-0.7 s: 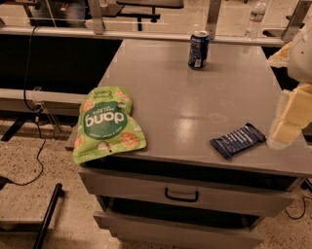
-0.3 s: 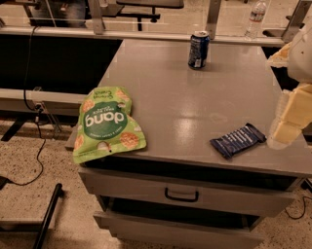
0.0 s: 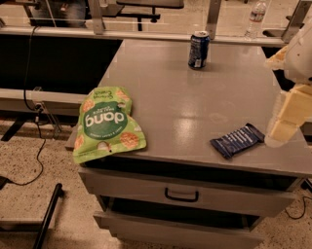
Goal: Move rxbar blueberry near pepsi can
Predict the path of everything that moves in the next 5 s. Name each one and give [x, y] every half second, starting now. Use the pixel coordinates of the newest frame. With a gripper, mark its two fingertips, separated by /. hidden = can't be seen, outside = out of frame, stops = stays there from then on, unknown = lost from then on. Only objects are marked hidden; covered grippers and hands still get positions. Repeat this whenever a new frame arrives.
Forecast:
dark blue RXBAR snack bar: [238, 141] [238, 141] [238, 141] [238, 141] [238, 141] [236, 140] [231, 129] [238, 94] [233, 75] [223, 68] [214, 68]
white robot gripper with yellow fingers: [266, 64]/[272, 144] [257, 82]/[269, 151] [248, 104]/[261, 159] [240, 119]/[252, 164] [239, 124]/[247, 157] [236, 128]/[241, 148] [231, 118]/[235, 138] [240, 85]/[240, 101] [236, 69]/[234, 82] [226, 64]/[223, 74] [217, 63]/[214, 74]

